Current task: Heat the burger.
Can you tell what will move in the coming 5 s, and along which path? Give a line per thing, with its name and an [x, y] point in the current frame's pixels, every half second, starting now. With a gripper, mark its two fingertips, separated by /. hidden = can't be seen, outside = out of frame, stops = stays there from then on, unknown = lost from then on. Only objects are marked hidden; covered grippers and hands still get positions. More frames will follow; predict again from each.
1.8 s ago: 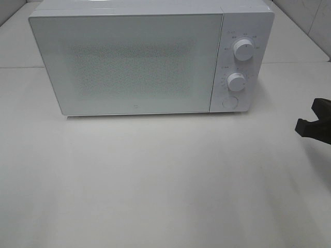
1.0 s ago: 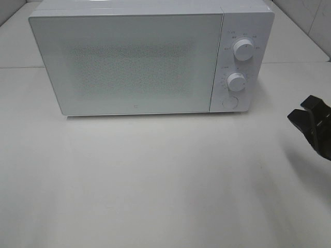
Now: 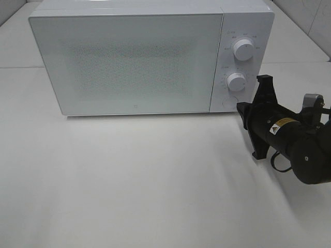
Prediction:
white microwave door: [130, 65] [130, 65] [130, 65] [130, 65] [127, 74] [114, 95] [91, 112] [84, 117] stops
right gripper: [238, 109]/[238, 104] [230, 107]/[231, 104] [224, 104]/[226, 101] [224, 104]/[225, 100] [224, 104]/[225, 100] [224, 104]/[225, 100] [224, 104]/[225, 100] [226, 103]/[227, 99] [227, 102]/[228, 99] [227, 109]/[227, 105] [237, 109]/[237, 105]

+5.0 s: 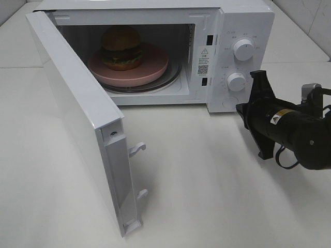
right gripper: [237, 109]/[237, 105] [243, 126]/[242, 120] [236, 152]/[227, 137] [233, 171]/[239, 141] [234, 163]/[232, 111] [195, 139]/[194, 83] [165, 121]/[165, 66] [145, 113]/[145, 58] [137, 111]/[136, 56] [134, 110]/[133, 55] [132, 106]/[132, 52]

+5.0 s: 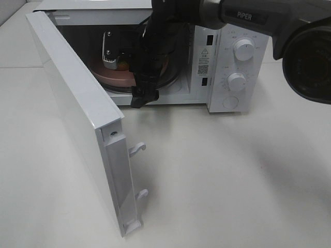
pink plate: [128, 65] [128, 65] [128, 65] [128, 65] [129, 65] [133, 67] [137, 69] [141, 71] [145, 77] [145, 84] [146, 88]
burger: [122, 48] [122, 48] [122, 48] [122, 48] [122, 48] [127, 50] [131, 51] [135, 53] [138, 59] [138, 66] [138, 70]
right gripper: [132, 106]/[132, 52] [136, 98]/[135, 47] [137, 96]/[136, 46] [137, 102]/[136, 55] [137, 106]/[137, 64] [137, 100]/[137, 69] [138, 94]/[138, 74] [139, 90]/[139, 80] [143, 95]/[143, 87] [149, 101]/[149, 93] [154, 106]/[154, 97]

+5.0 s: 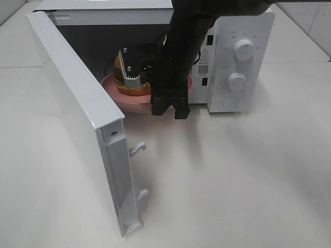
pink plate: [146, 88] [149, 92] [154, 89] [168, 87] [184, 87] [208, 93] [250, 107] [303, 130] [330, 118] hidden hidden
burger: [138, 70] [142, 72] [148, 66] [164, 60] [180, 58] [204, 62] [248, 75] [305, 102] hidden hidden hidden
right gripper: [154, 106]/[154, 97] [162, 111]/[162, 102] [171, 111]/[171, 102] [187, 113]/[187, 103] [206, 116]/[205, 106] [232, 125]/[231, 114] [275, 143]/[274, 132] [323, 168]/[322, 158] outside outside outside

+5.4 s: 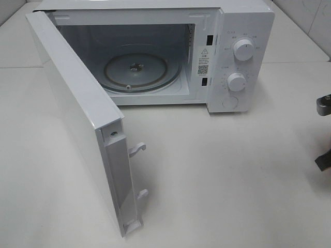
right gripper: [317, 164]/[328, 151] [321, 167]/[312, 153] [315, 166]/[306, 145] outside outside outside outside outside outside outside outside

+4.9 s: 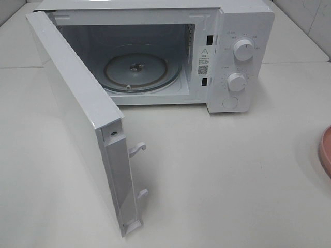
white microwave door: [83, 118] [83, 118] [83, 118] [83, 118] [83, 118] [83, 118] [83, 118] [83, 118] [89, 114] [98, 109] [106, 105]
left gripper: outside outside outside outside outside outside outside [9, 68]/[13, 76] [27, 76]/[30, 83] [48, 85]/[51, 92] [70, 94]/[72, 101]

